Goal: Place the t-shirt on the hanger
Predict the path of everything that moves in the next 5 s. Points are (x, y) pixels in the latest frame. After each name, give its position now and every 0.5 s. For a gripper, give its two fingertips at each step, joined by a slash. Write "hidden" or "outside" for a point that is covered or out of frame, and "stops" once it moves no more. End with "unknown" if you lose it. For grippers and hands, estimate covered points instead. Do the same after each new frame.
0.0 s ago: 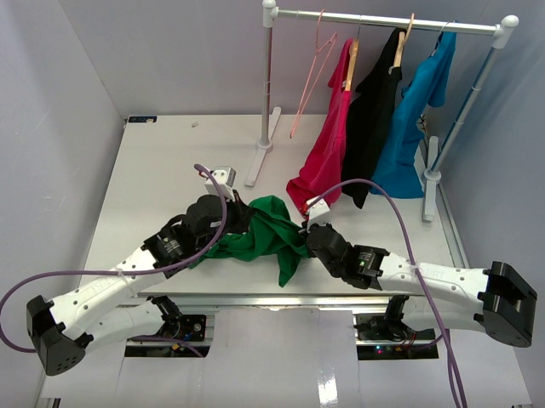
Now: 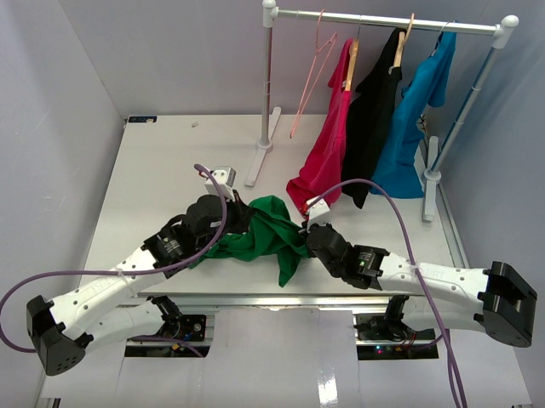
robot's left gripper: (252, 209)/(252, 209) (249, 212)/(264, 217) (265, 206)/(278, 219) (272, 202)/(286, 214) (278, 222)/(290, 232) (295, 233)/(305, 241) (303, 221)/(313, 230) (305, 228)/(314, 235) (308, 226)/(316, 233) (309, 230)/(309, 230) (267, 183)/(267, 183)
robot's right gripper: (306, 232)/(307, 231) (304, 227)/(304, 227) (304, 208)/(304, 208) (310, 230)/(310, 230) (323, 271)/(323, 271) (326, 272)/(326, 272) (325, 273)/(325, 273) (324, 272)/(324, 272) (323, 272)/(323, 272) (323, 272)/(323, 272) (329, 221)/(329, 221)

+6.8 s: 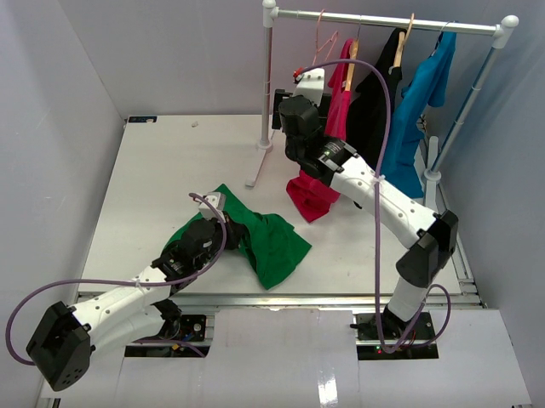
green t-shirt: (244, 236) (244, 236) (244, 236) (244, 236) (249, 237) (240, 229) (237, 224) stops
pink wire hanger: (314, 75) (314, 74) (308, 73) (319, 66) (289, 134) (295, 202) (306, 214) (304, 216) (303, 216) (297, 218) (280, 210)
robot's left gripper: (244, 225)/(244, 225) (245, 225)/(245, 225) (245, 225)/(245, 225) (244, 225)/(244, 225) (250, 213)/(250, 213) (257, 190)/(257, 190) (246, 186)/(246, 186) (245, 184)/(245, 184) (246, 183)/(246, 183) (249, 182)/(249, 182) (256, 178)/(256, 178)
robot's right gripper: (286, 108)/(314, 111) (295, 108)/(311, 109) (307, 108)/(308, 108) (319, 93)/(320, 93) (312, 159)/(313, 159) (320, 242)/(320, 242) (335, 242)/(335, 242) (335, 248)/(335, 248) (337, 249)/(337, 249) (333, 252)/(334, 252) (310, 244)/(310, 243)

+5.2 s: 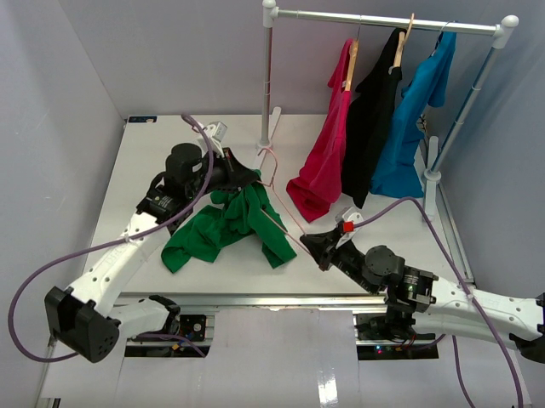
green t-shirt: (232, 223) (235, 212) (234, 204) (236, 217) (238, 236) (238, 241) (238, 246) (238, 248) (238, 250) (231, 245) (227, 246)
pink wire hanger: (271, 203) (260, 184) (258, 182) (263, 204) (265, 230) (267, 237) (259, 243) (254, 244) (252, 227) (236, 213) (229, 214)
robot's left gripper: (257, 175)/(257, 175) (256, 180)/(256, 180) (253, 196)/(262, 206) (221, 166)/(235, 190) (243, 173)/(247, 194) (248, 206)/(248, 228) (255, 225)/(254, 237) (255, 239)/(255, 239) (255, 220)/(255, 220) (235, 204)/(235, 204) (227, 202)/(227, 202)
robot's right gripper: (301, 236)/(301, 236) (291, 216)/(291, 216) (289, 216)/(289, 216) (308, 233)/(308, 233) (301, 257)/(301, 256) (305, 261)/(305, 261) (297, 265)/(297, 264) (297, 261)/(297, 260) (306, 235)/(325, 219) (283, 228)/(300, 219) (262, 238)/(275, 231)

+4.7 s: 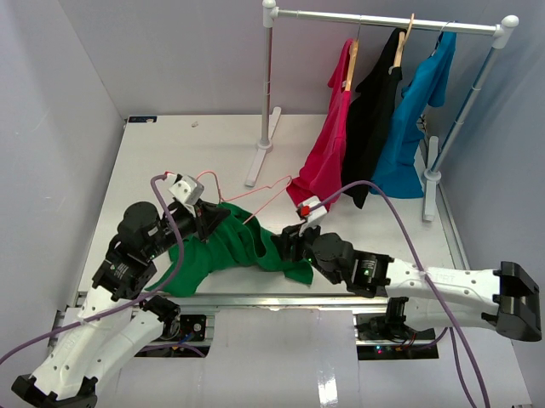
green t-shirt: (227, 247) (226, 245) (225, 243) (232, 244) (244, 243) (251, 241) (255, 245) (256, 248) (260, 249) (264, 250) (264, 251)
pink wire hanger: (229, 215) (229, 213) (229, 211) (235, 219) (240, 228) (249, 229) (259, 232) (260, 235) (262, 237) stops
robot's left gripper: (229, 208)/(229, 208) (228, 202)/(228, 202) (229, 202)/(229, 202) (229, 213)/(229, 213) (236, 226)/(236, 226) (253, 218)/(253, 218) (262, 225)/(262, 225) (263, 226)/(263, 226) (264, 228)/(264, 228) (265, 233)/(265, 233) (264, 234)/(264, 234)
robot's right gripper: (272, 235)/(286, 228) (259, 238)/(272, 231) (261, 237)/(264, 236) (311, 204)/(311, 204) (334, 195)/(334, 195) (305, 182)/(305, 182) (271, 214)/(271, 214) (258, 223)/(260, 221) (274, 217)/(286, 202) (249, 216)/(260, 200) (255, 216)/(265, 201)

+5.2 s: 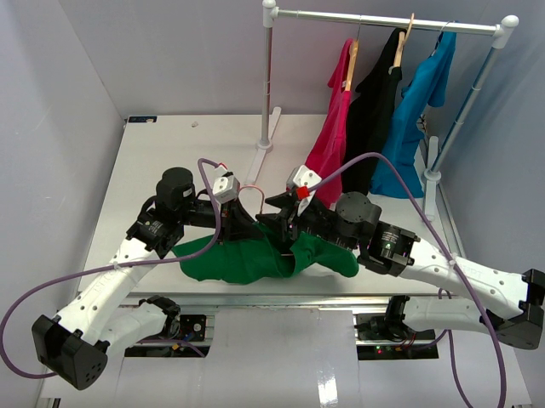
green t-shirt: (265, 252) (269, 252) (288, 254) (311, 258) (316, 254) (317, 254) (304, 254) (296, 245) (294, 245) (294, 245) (298, 242)
pink wire hanger: (265, 240) (268, 240) (289, 239) (308, 241) (318, 233) (320, 227) (291, 226) (288, 216) (294, 220) (297, 222) (301, 218)
robot's left gripper: (265, 234)/(265, 234) (265, 235)/(265, 235) (261, 225)/(261, 236) (260, 219)/(261, 224) (242, 199)/(250, 208) (240, 196)/(249, 208) (248, 193)/(255, 206) (230, 193)/(240, 205) (236, 202)/(242, 217) (242, 213)/(245, 226) (252, 227)/(252, 227)
robot's right gripper: (255, 216)/(264, 201) (251, 218)/(251, 217) (275, 215)/(276, 214) (296, 218)/(296, 217) (316, 211)/(317, 210) (318, 205)/(318, 204) (277, 204)/(277, 204) (274, 194)/(274, 193) (287, 199)/(287, 198) (292, 202)/(292, 201) (294, 198)/(294, 197)

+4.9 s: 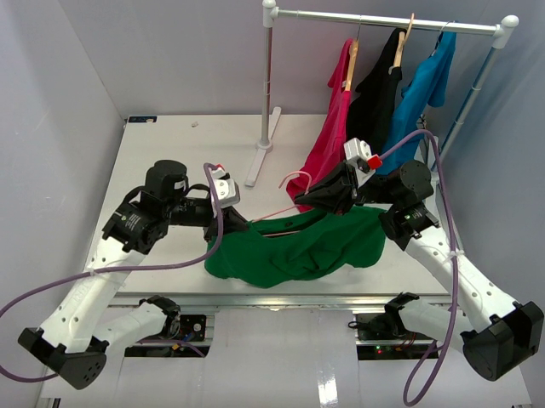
green t-shirt: (295, 243) (307, 239) (308, 237) (304, 239) (298, 239) (294, 241) (286, 242) (273, 239) (255, 233) (248, 234) (247, 235)
pink wire hanger: (300, 219) (306, 214) (303, 215) (301, 217) (298, 217) (292, 218) (283, 217) (270, 212) (252, 210) (246, 212) (245, 213)
robot's left gripper: (250, 227)/(250, 227) (259, 220)/(259, 221) (264, 210)/(264, 212) (272, 213)/(272, 213) (273, 210)/(273, 220) (280, 215)/(280, 215) (275, 212)/(275, 212) (260, 209)/(260, 209) (239, 205)/(239, 205) (233, 210)/(233, 210) (233, 210)/(233, 210)
robot's right gripper: (294, 199)/(293, 198) (291, 189)/(291, 188) (289, 187)/(289, 186) (284, 195)/(284, 195) (283, 195)/(283, 194) (276, 197)/(276, 196) (277, 198)/(277, 188) (296, 180)/(306, 168) (312, 185)/(322, 176) (315, 196)/(324, 188) (317, 199)/(317, 198)

